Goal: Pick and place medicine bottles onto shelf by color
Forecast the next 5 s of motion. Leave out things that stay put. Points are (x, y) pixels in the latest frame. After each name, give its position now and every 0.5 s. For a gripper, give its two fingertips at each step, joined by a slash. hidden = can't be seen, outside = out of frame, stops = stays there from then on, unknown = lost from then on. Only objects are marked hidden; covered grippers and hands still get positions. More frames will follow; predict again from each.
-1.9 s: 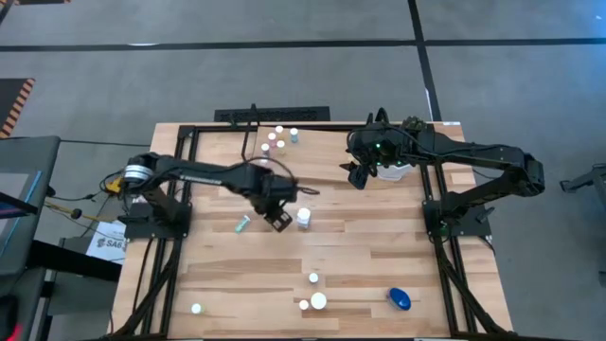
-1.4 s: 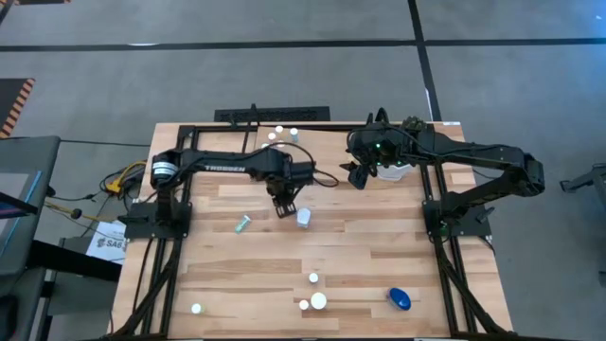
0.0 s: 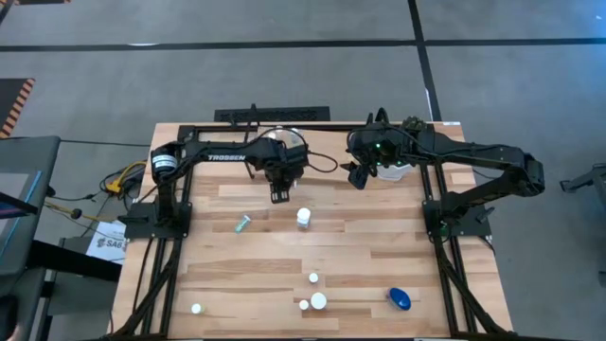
robot's left gripper: (281, 178)/(282, 185) (286, 180)/(286, 189) (285, 184)/(286, 193) (284, 191)/(285, 200) (282, 199)/(283, 206) (279, 196)/(283, 205) (286, 186)/(293, 195) (286, 187)/(291, 194) (288, 190)/(290, 193) (289, 183)/(292, 187) (306, 182)/(308, 187)

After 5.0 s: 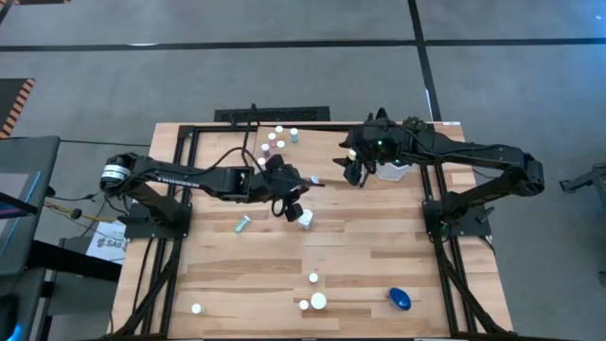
purple bottle with white cap: (310, 182) (313, 187) (317, 191) (320, 193) (321, 191) (323, 186) (329, 169) (337, 143) hidden hidden hidden
robot's left gripper: (306, 182)/(308, 187) (310, 183)/(312, 189) (312, 189)/(314, 195) (319, 191)/(320, 197) (319, 190)/(320, 196) (319, 189)/(320, 197) (308, 172)/(315, 187) (295, 175)/(303, 189) stops
robot's right gripper: (333, 160)/(340, 145) (325, 165)/(332, 151) (324, 194)/(324, 177) (324, 200)/(322, 181) (322, 197)/(321, 185) (322, 194)/(321, 186) (333, 167)/(335, 160) (338, 144)/(342, 139) (338, 140)/(343, 134) (334, 143)/(337, 136) (331, 141)/(333, 135)

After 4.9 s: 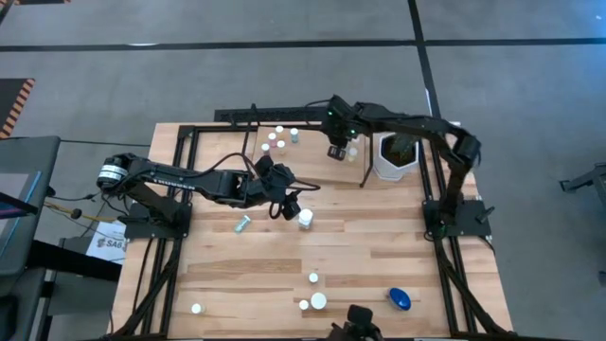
robot's left gripper: (294, 175)/(302, 189) (290, 176)/(298, 190) (290, 176)/(298, 190) (289, 176)/(297, 190) (270, 193)/(279, 205) (249, 227)/(258, 239) (248, 238)/(257, 251) (252, 249)/(261, 261) (251, 258)/(260, 270) stops
robot's right gripper: (332, 142)/(335, 135) (327, 145)/(329, 139) (326, 145)/(328, 138) (326, 142)/(330, 130) (333, 141)/(338, 129) (342, 161)/(347, 148) (372, 231)/(378, 217) (344, 273)/(342, 257) (321, 281)/(317, 265) (312, 285)/(307, 271) (312, 284)/(308, 271)

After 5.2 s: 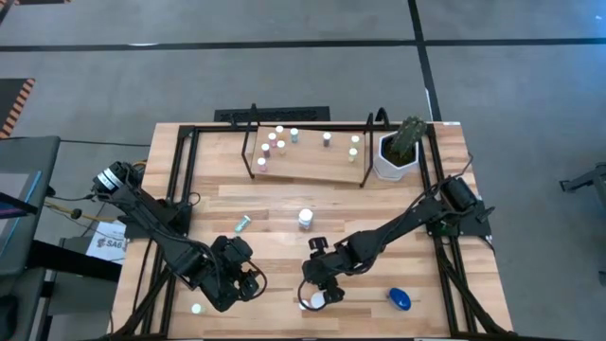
robot's left gripper: (251, 259)/(260, 272) (251, 260)/(260, 272) (251, 260)/(260, 272) (252, 257)/(261, 269) (259, 241)/(270, 252) (266, 214)/(276, 225) (266, 207)/(277, 218) stops
robot's right gripper: (313, 284)/(310, 271) (314, 284)/(312, 272) (313, 281)/(312, 274) (315, 254)/(313, 245) (320, 182)/(322, 175) (314, 155)/(318, 150) (307, 142)/(312, 137) (305, 140)/(309, 135) (303, 141)/(311, 132) (323, 139)/(331, 128) (373, 215)/(379, 201)

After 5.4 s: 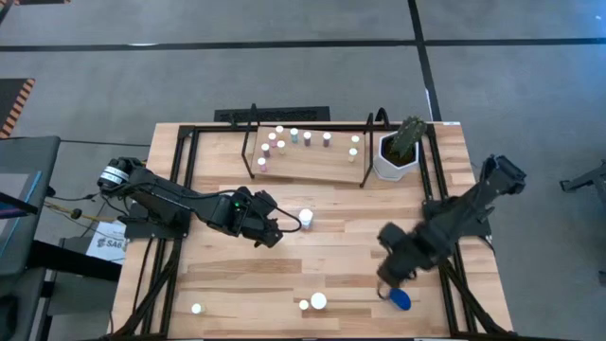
blue plastic container: (399, 298) hidden hidden hidden (379, 298) (379, 297) (379, 299) (361, 297) (338, 275) (315, 249) (315, 249)
robot's left gripper: (267, 207)/(276, 219) (266, 210)/(276, 223) (266, 217)/(275, 229) (266, 218)/(275, 230) (265, 221)/(274, 233) (263, 231)/(271, 244) (268, 242)/(275, 256) (268, 259)/(275, 274) (272, 257)/(279, 272) (279, 249)/(288, 262) (286, 247)/(296, 258)
robot's right gripper: (392, 261)/(403, 249) (395, 301)/(406, 288) (399, 306)/(409, 291) (397, 303)/(406, 289) (382, 300)/(392, 287) (381, 291)/(394, 281) (385, 300)/(398, 291) (367, 298)/(380, 292) (333, 258)/(344, 250) (326, 263)/(336, 253) (335, 251)/(343, 240)

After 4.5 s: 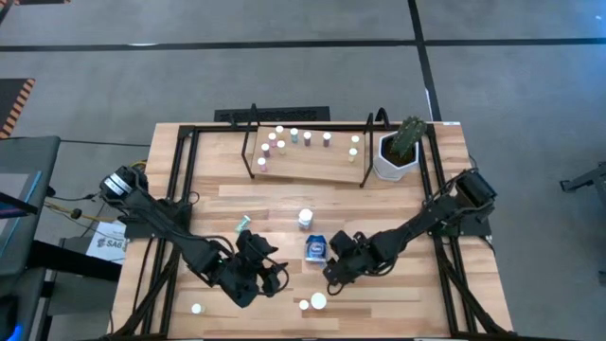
robot's left gripper: (279, 249)/(288, 262) (286, 247)/(296, 258) (282, 244)/(289, 256) (260, 244)/(267, 257) (294, 233)/(298, 241) (292, 238)/(298, 242) (303, 247)/(308, 249) (305, 249)/(312, 254) (305, 249)/(312, 255) (306, 250)/(311, 258) (311, 238)/(315, 250)
robot's right gripper: (326, 263)/(336, 253) (335, 251)/(343, 240) (339, 225)/(347, 214) (362, 231)/(370, 221) (346, 226)/(348, 221) (337, 236)/(343, 236) (323, 249)/(330, 248) (312, 247)/(320, 245) (313, 247)/(319, 243) (317, 249)/(319, 243) (326, 246)/(326, 237)

